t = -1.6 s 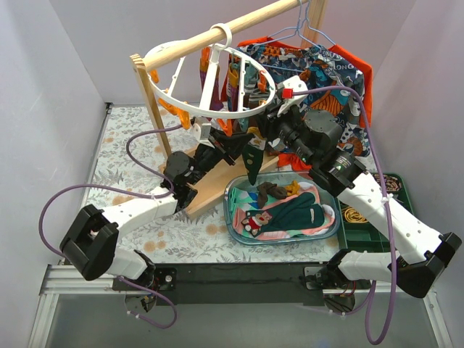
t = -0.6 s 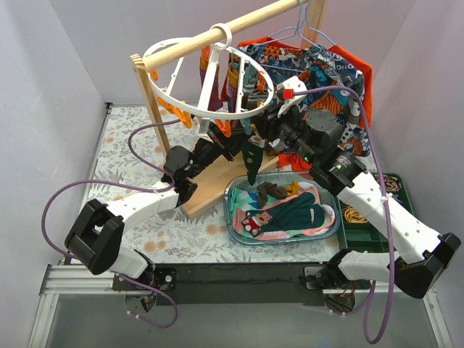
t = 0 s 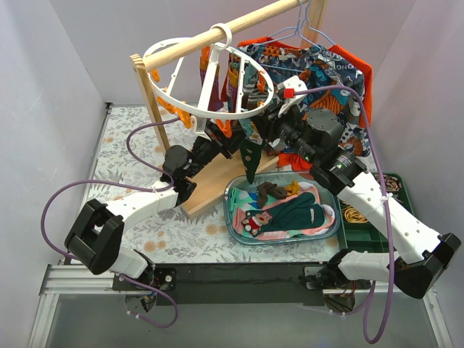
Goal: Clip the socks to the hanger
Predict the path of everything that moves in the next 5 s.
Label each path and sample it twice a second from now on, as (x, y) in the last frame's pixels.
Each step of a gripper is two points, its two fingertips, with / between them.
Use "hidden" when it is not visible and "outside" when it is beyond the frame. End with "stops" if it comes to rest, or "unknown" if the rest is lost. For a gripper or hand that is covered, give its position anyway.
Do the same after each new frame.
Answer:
green sock with yellow dots: (251, 151) (250, 149) (253, 148) (264, 150) (253, 146) (256, 148) (258, 148) stops
robot's left gripper: (249, 127)/(250, 127) (249, 123)/(250, 124) (249, 122)/(250, 122) (243, 125)/(251, 132) (230, 143)/(242, 150) (214, 181)/(228, 184) (206, 197)/(223, 196) (204, 196)/(221, 194) (206, 191)/(223, 189) (210, 183)/(227, 183) (221, 161)/(237, 166)
robot's right gripper: (250, 114)/(255, 111) (248, 115)/(253, 112) (248, 115)/(253, 112) (250, 122)/(267, 112) (262, 131)/(278, 119) (251, 147)/(263, 135) (245, 135)/(257, 123) (239, 127)/(250, 117) (240, 119)/(249, 115) (252, 118)/(256, 116) (262, 115)/(267, 113)

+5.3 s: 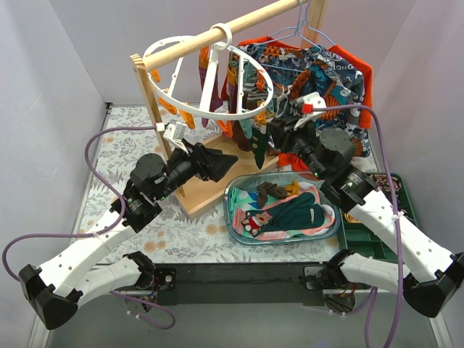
green sock with yellow dots: (260, 141) (261, 150) (260, 149) (260, 147) (261, 147) (260, 147) (252, 148) (256, 147) (258, 148) (253, 148) (258, 146)
robot's left gripper: (222, 151)/(237, 156) (235, 141)/(248, 147) (239, 130)/(256, 131) (237, 126)/(255, 127) (236, 123)/(256, 124) (233, 123)/(255, 124) (228, 123)/(250, 123) (238, 122)/(257, 125) (241, 120)/(253, 121) (242, 120)/(250, 121) (243, 117)/(251, 118)
robot's right gripper: (267, 123)/(273, 120) (256, 144)/(262, 137) (243, 140)/(250, 131) (239, 135)/(247, 125) (240, 130)/(244, 125) (242, 129)/(245, 127) (242, 134)/(244, 131) (243, 135)/(245, 132) (244, 134)/(245, 131) (244, 135)/(245, 132) (254, 156)/(267, 144)

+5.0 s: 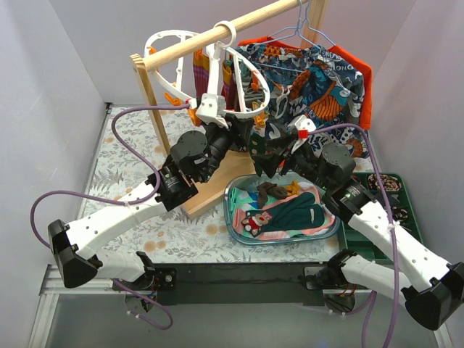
white round clip hanger: (207, 74) (208, 72) (207, 72) (207, 72) (207, 71) (213, 67) (221, 64) (220, 64) stops
green sock with yellow dots: (258, 146) (256, 146) (255, 146) (256, 146) (253, 146) (263, 141) (266, 141) (262, 142) stops
robot's right gripper: (252, 155)/(265, 142) (262, 179)/(273, 169) (246, 143)/(257, 132) (243, 131)/(251, 123) (244, 130)/(246, 128) (251, 125)/(252, 123) (251, 124)/(253, 122) (251, 124)/(252, 122) (251, 124)/(252, 122) (252, 126)/(254, 122) (261, 147)/(273, 137)

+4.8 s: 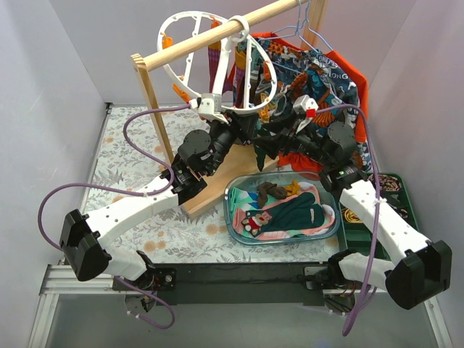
green sock with reindeer: (279, 214) (279, 214) (279, 214) (277, 211) (274, 203) (273, 180) (261, 160) (253, 153) stops
robot's right gripper: (252, 138)/(261, 125) (261, 182)/(271, 174) (252, 226)/(259, 215) (256, 224)/(257, 223) (256, 202)/(256, 201) (266, 177)/(266, 177) (263, 143)/(263, 143) (258, 137)/(258, 137) stops

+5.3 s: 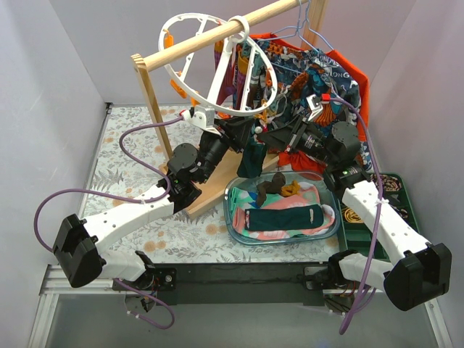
robot's left gripper: (249, 117)/(254, 118) (246, 121)/(261, 126) (223, 135)/(243, 141) (209, 177)/(229, 178) (205, 182)/(225, 182) (202, 175)/(222, 174) (205, 147)/(226, 144) (219, 122)/(242, 120) (229, 111)/(248, 111) (235, 112)/(246, 112) (236, 113)/(243, 114)
robot's right gripper: (258, 135)/(258, 135) (258, 135)/(258, 135) (260, 142)/(264, 141) (250, 150)/(258, 141) (230, 139)/(241, 126) (227, 129)/(236, 118) (233, 122)/(234, 120) (237, 124)/(238, 121) stops

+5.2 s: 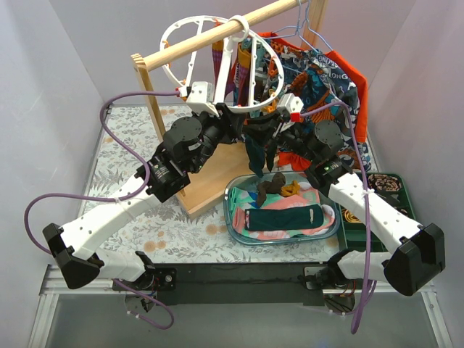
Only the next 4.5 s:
green sock with reindeer: (255, 150) (258, 145) stops
robot's right gripper: (238, 125)/(239, 122) (245, 143)/(255, 128) (261, 180)/(269, 170) (254, 223)/(260, 213) (249, 224)/(254, 216) (253, 214)/(253, 214) (257, 201)/(257, 201) (265, 217)/(266, 216) (272, 211)/(272, 211) (261, 205)/(261, 205)

